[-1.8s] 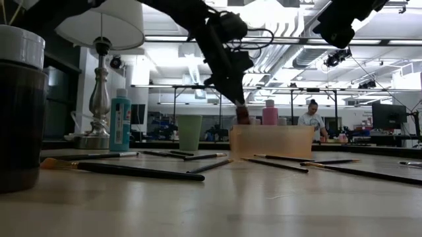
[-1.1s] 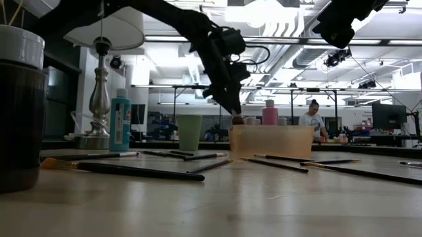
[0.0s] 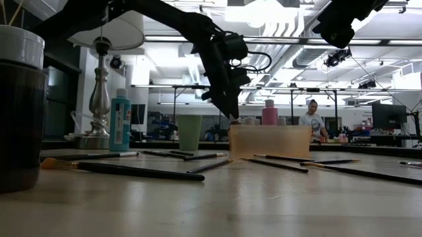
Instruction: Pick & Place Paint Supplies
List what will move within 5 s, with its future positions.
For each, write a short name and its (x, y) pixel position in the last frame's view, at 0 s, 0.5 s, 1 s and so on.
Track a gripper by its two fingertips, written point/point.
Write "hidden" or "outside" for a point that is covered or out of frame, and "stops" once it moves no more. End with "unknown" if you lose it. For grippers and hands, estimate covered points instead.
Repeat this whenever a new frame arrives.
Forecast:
robot's left gripper: (230, 117)/(235, 116) (229, 118)/(234, 117) (227, 118)/(234, 117) (232, 112)/(238, 111) (224, 91)/(231, 88) (180, 86)/(188, 83) (87, 54)/(75, 41) outside outside outside outside

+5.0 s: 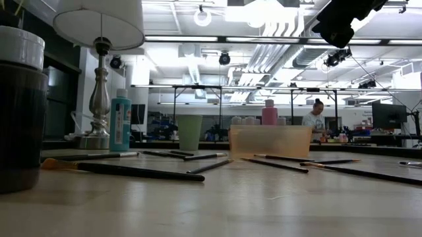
small black paint bottle: hidden hidden (41, 74) (118, 85) (196, 96) (241, 109) (237, 128) (237, 133) stops
robot's left gripper: outside outside (66, 24)/(47, 11) (195, 39)/(196, 32) (242, 69)/(246, 66) (237, 93)/(241, 93) (238, 110)/(241, 110) (238, 115)/(241, 116) (237, 116)/(240, 116) (236, 115)/(240, 116) (233, 100)/(237, 100)

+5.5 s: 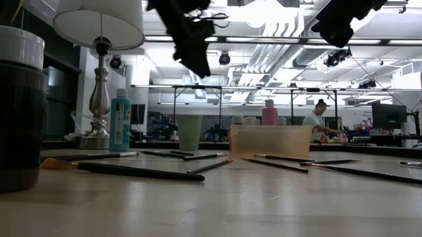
large teal paint bottle: (120, 122) (120, 122) (120, 122) (120, 122) (120, 122) (120, 122) (120, 122) (120, 122) (129, 116) (164, 100) (213, 86)
robot's left gripper: (202, 77)/(208, 74) (150, 83)/(160, 80) (120, 89)/(131, 85) (111, 92)/(124, 88) (104, 85)/(124, 81) (112, 95)/(130, 91) (118, 95)/(136, 93) (122, 96)/(134, 94) (126, 95)/(132, 94) (165, 73)/(170, 71) (225, 51)/(228, 47)

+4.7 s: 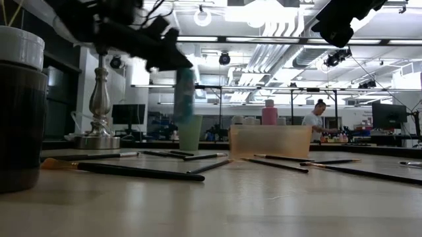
large teal paint bottle: (184, 92) (233, 82) (246, 104) (244, 120) (242, 123) stops
robot's left gripper: (193, 64)/(197, 61) (240, 51)/(244, 47) (251, 78)/(256, 76) (247, 93)/(252, 91) (247, 93)/(253, 91) (246, 88)/(255, 85) (244, 64)/(253, 61) (207, 51)/(200, 39) (140, 27)/(105, 5) outside (55, 12)/outside

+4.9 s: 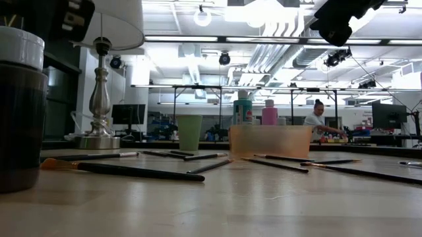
small brown paint bottle: (18, 109) (18, 109) (18, 109) (18, 109) (24, 99) (109, 69) (207, 77) (253, 95) (250, 118) (242, 134) (242, 134)
robot's left gripper: (52, 18)/outside (77, 16)/outside (70, 13)/outside (70, 14)/outside (56, 8)/outside outside (224, 44)/(227, 38) (260, 69)/(266, 67) (250, 101)/(257, 100) (241, 114)/(248, 112) (241, 114)/(249, 113)

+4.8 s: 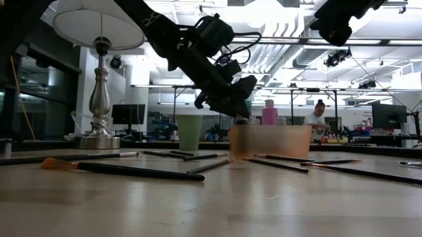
robot's left gripper: (241, 114)/(248, 113) (238, 116)/(252, 113) (233, 94)/(248, 89) (199, 69)/(206, 58) (161, 60)/(163, 48) (144, 63)/(144, 51) (134, 58)/(132, 46) (132, 56)/(130, 44) (130, 67)/(128, 56) (127, 77)/(124, 68) (127, 77)/(124, 68)
robot's right gripper: (314, 16)/(310, 26) (314, 16)/(310, 26) (314, 16)/(310, 26) (314, 15)/(310, 25) (313, 15)/(310, 25) (313, 15)/(310, 25) (313, 15)/(310, 25) (313, 15)/(310, 25) (312, 17)/(307, 24) (313, 14)/(309, 24) (357, 15)/(354, 27)

